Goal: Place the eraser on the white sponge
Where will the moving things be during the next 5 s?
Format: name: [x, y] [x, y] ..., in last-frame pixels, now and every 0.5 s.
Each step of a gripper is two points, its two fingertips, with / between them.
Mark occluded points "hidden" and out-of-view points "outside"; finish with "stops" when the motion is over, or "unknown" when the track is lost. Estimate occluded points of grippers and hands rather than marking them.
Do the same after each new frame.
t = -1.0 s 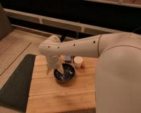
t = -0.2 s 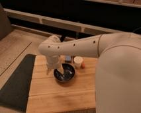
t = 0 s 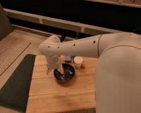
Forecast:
robot's right gripper: [49, 74]/[63, 73] [49, 74]/[63, 73] [49, 74]/[63, 73] [57, 62]/[70, 59] [66, 51]/[78, 46] [72, 52]/[83, 46] [82, 51]/[92, 47] [82, 51]/[92, 47] [78, 51]/[86, 46] [75, 54]/[83, 49] [74, 54]/[81, 50]

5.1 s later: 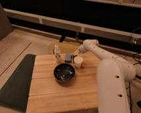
black eraser: [75, 57] [75, 57] [75, 58] [76, 57] [76, 53] [75, 51] [70, 52] [68, 53] [67, 54] stops
robot's right gripper: [73, 54]/[80, 50] [72, 56]/[79, 52] [71, 58]/[77, 55] [74, 57]/[75, 56] [76, 51]/[77, 51] [73, 49]/[73, 48] [68, 50]/[69, 50] [65, 53]/[66, 52] [65, 53]/[66, 52] [63, 55]/[68, 51] [62, 56]/[69, 50]

